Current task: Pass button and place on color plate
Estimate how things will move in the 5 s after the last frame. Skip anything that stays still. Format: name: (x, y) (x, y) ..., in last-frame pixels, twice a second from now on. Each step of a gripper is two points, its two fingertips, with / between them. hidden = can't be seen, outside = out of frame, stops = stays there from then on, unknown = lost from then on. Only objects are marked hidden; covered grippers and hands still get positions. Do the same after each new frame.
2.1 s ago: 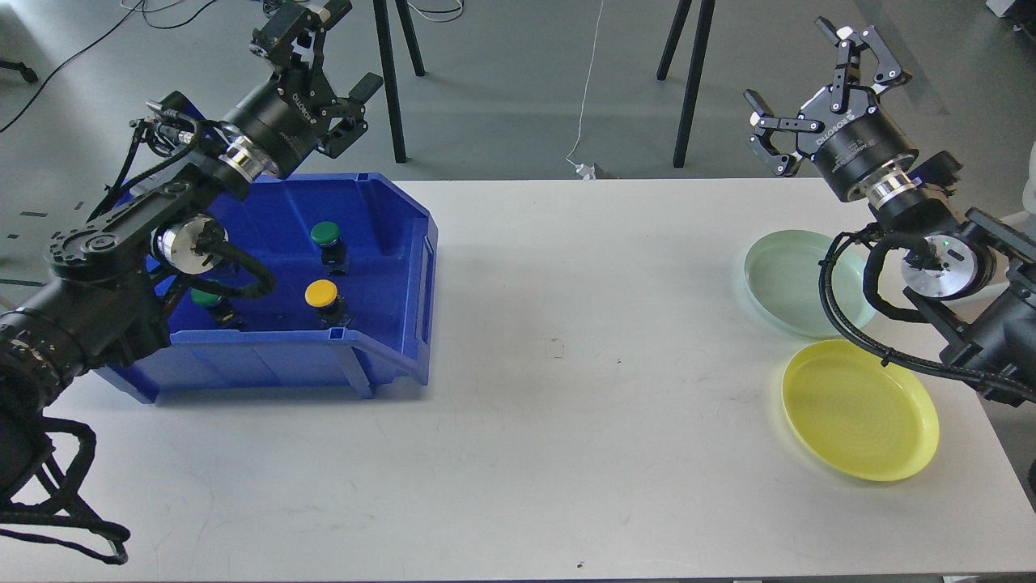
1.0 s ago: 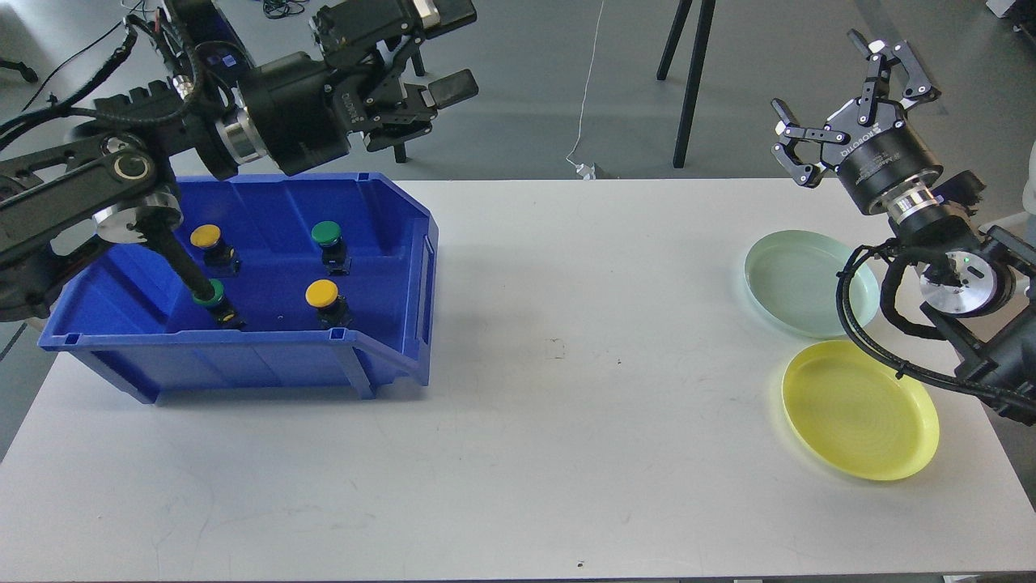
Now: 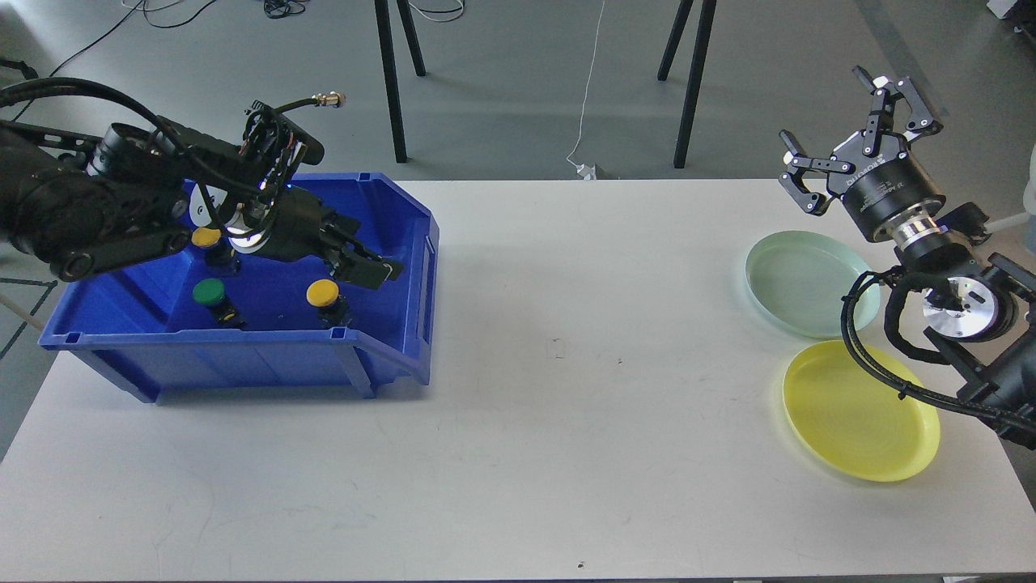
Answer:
yellow push button: (327, 303) (327, 303) (327, 303) (327, 303) (328, 302) (355, 277) (432, 203) (640, 140) (670, 165) stops
robot's left gripper: (389, 275)/(347, 238) (363, 298)/(322, 260) (350, 304)/(315, 272) (344, 304)/(316, 279) (340, 306)/(317, 285) (327, 297)/(322, 292) (365, 204)/(360, 200) (632, 118)/(628, 125) (647, 163)/(645, 170) stops
robot's right gripper: (858, 70)/(788, 128) (859, 78)/(790, 135) (866, 81)/(796, 137) (872, 88)/(801, 142) (876, 87)/(804, 141) (879, 89)/(806, 143) (885, 82)/(810, 135) (1010, 29)/(916, 91) (829, 95)/(767, 167) (723, 109)/(672, 177) (692, 124)/(669, 158)

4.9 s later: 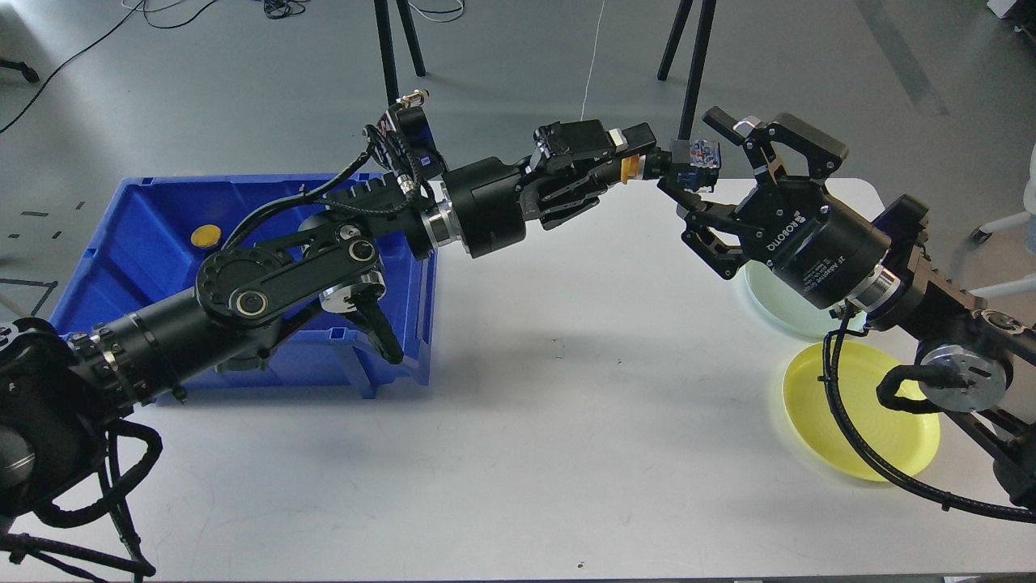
yellow push button: (670, 164) (665, 172) (677, 175) (797, 226) (889, 329) (933, 388) (899, 388) (861, 433) (855, 441) stops
robot's left gripper: (645, 164)/(643, 171) (645, 165)/(642, 172) (634, 120)/(622, 180) (631, 120)/(619, 180) (631, 120)/(619, 179) (631, 119)/(619, 179) (634, 120)/(622, 180) (634, 120)/(621, 179) (540, 74)/(538, 137) (337, 209)/(292, 199) (227, 275)/(172, 247)
robot's right gripper: (699, 118)/(667, 164) (666, 158)/(665, 158) (675, 161)/(674, 162) (874, 228)/(873, 228) (941, 351)/(941, 351) (930, 370)/(937, 379) (901, 363)/(916, 380) (893, 369)/(919, 397) (872, 166)/(863, 216) (837, 153)/(812, 207) (837, 170)/(813, 223)

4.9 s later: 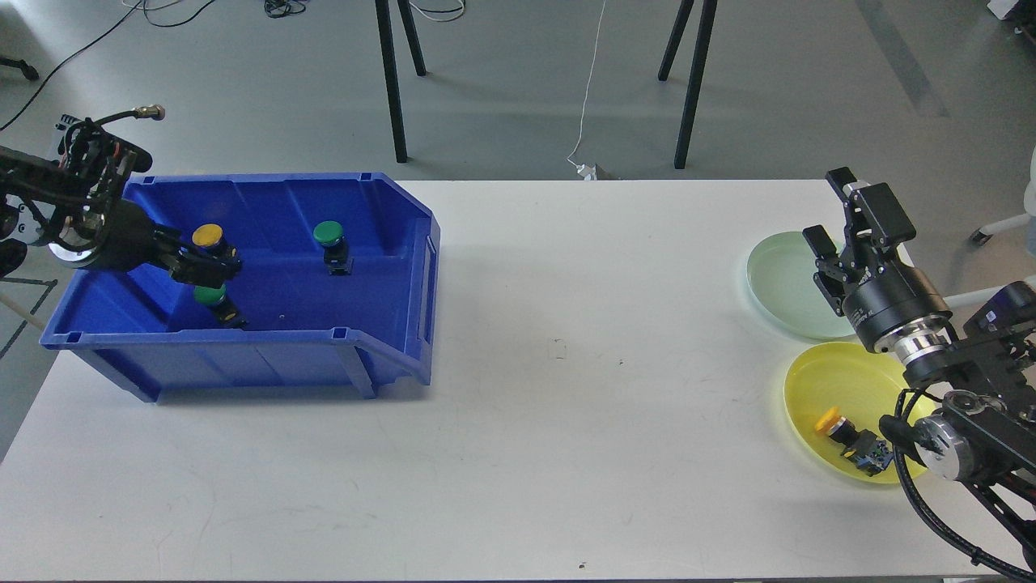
green push button: (217, 303) (217, 303) (217, 303) (217, 303) (220, 303) (220, 303) (377, 201) (537, 98) (664, 120) (672, 129) (675, 135)
robot's left gripper: (229, 271)/(175, 242) (222, 293)/(167, 267) (228, 309)/(179, 286) (228, 307)/(189, 288) (222, 302)/(194, 289) (212, 299)/(205, 295) (226, 200)/(218, 198) outside (638, 127)/(635, 133) (645, 132)/(642, 139) (648, 142)/(644, 148)
robot's right gripper: (837, 168)/(813, 221) (838, 172)/(814, 225) (837, 175)/(814, 227) (836, 177)/(813, 229) (839, 177)/(816, 230) (840, 180)/(817, 233) (840, 181)/(816, 233) (889, 157)/(863, 211) (844, 174)/(813, 226) (838, 76)/(757, 149) (726, 118)/(678, 196)

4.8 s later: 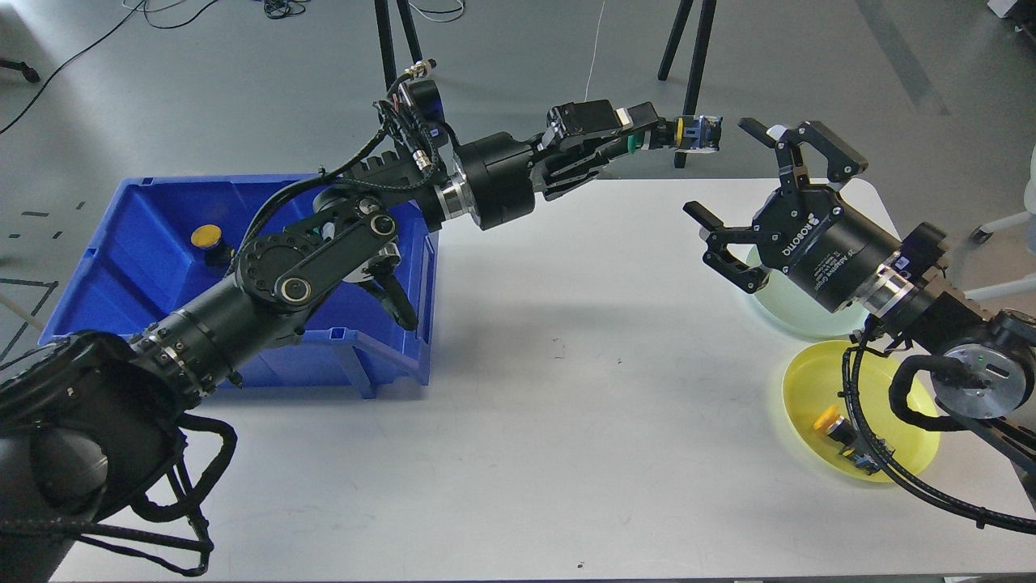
green push button: (675, 134) (675, 136) (675, 137) (675, 138) (674, 140) (673, 142) (672, 144) (679, 142) (733, 150) (822, 210) (853, 267)
robot's left gripper: (647, 139)/(644, 146) (648, 142)/(645, 149) (648, 142)/(644, 148) (648, 142)/(644, 149) (648, 142)/(644, 149) (649, 141)/(645, 148) (648, 140)/(642, 151) (645, 121)/(629, 155) (640, 110)/(624, 152) stops
robot's right gripper: (744, 122)/(692, 198) (734, 107)/(681, 186) (745, 85)/(694, 162) (725, 95)/(679, 167) (702, 113)/(673, 162) (690, 125)/(678, 145) (685, 134)/(683, 137) (685, 135)/(684, 137) (718, 135)/(718, 135) (894, 199)/(894, 199) (872, 262)/(872, 264)

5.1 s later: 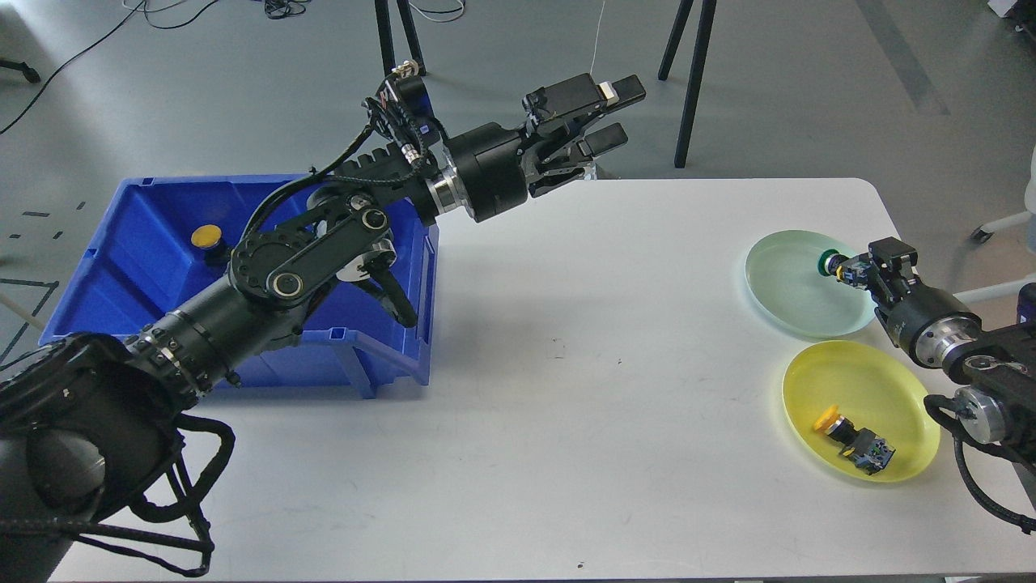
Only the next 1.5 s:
green push button: (848, 269) (840, 263) (808, 291) (800, 298)
robot's left gripper: (637, 105)/(622, 150) (637, 105)/(622, 150) (634, 102)/(619, 149) (464, 30)/(486, 97)
robot's right gripper: (868, 262)/(868, 264) (857, 248)/(857, 267) (864, 233)/(863, 264) (867, 58)/(813, 129)

